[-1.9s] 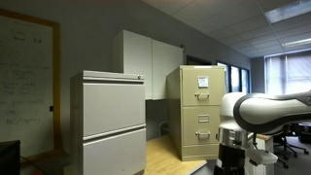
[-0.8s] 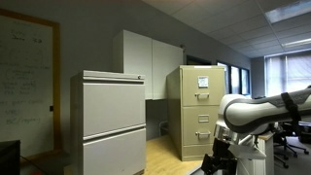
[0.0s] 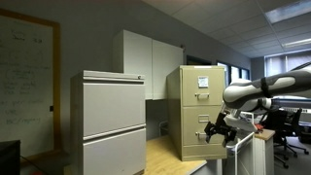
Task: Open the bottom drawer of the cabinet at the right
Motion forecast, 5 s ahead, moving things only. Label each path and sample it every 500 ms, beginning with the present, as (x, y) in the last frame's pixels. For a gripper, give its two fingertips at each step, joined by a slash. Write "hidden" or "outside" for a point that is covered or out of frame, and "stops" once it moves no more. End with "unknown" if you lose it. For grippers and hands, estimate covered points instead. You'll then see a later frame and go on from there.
gripper: (223, 147)/(208, 143) (225, 132)/(211, 128) (223, 133)/(210, 127) (220, 133)/(209, 125) (217, 134)/(206, 126) (216, 134)/(206, 127) (218, 140)/(208, 133) (216, 141)/(206, 134) (214, 140)/(205, 134) (208, 137)/(204, 134) (208, 137)/(204, 134)

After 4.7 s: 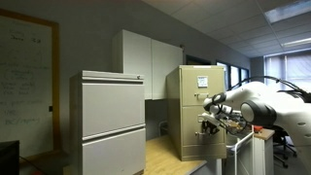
gripper: (208, 137)/(204, 134) (208, 137)/(204, 134) (205, 138)/(202, 135) (205, 138)/(202, 135) (204, 138)/(201, 135) (203, 137)/(201, 133) (192, 139)/(192, 135) (193, 144)/(191, 139) (210, 144)/(201, 138) (219, 140)/(210, 136) (216, 141)/(206, 137)

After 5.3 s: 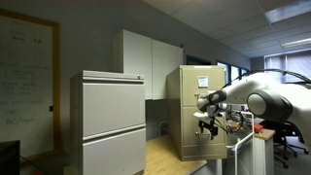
gripper: (212, 139)/(202, 133) (211, 137)/(203, 130) (212, 137)/(204, 128) (212, 144)/(204, 136) (209, 141)/(204, 136) (206, 138)/(204, 136) (206, 138)/(204, 136) (205, 137)/(203, 136) stops

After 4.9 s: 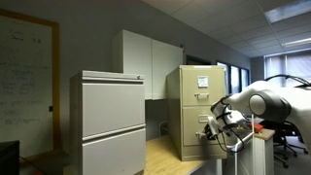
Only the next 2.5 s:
olive metal filing cabinet drawer: (204, 126) (208, 129) (212, 133) (216, 137) (221, 140) (222, 141)
gripper: (203, 137)/(203, 136) (206, 141)/(206, 139) (213, 147)/(213, 146) (222, 155)/(221, 153) (229, 164)/(226, 159) (236, 173)/(227, 159)

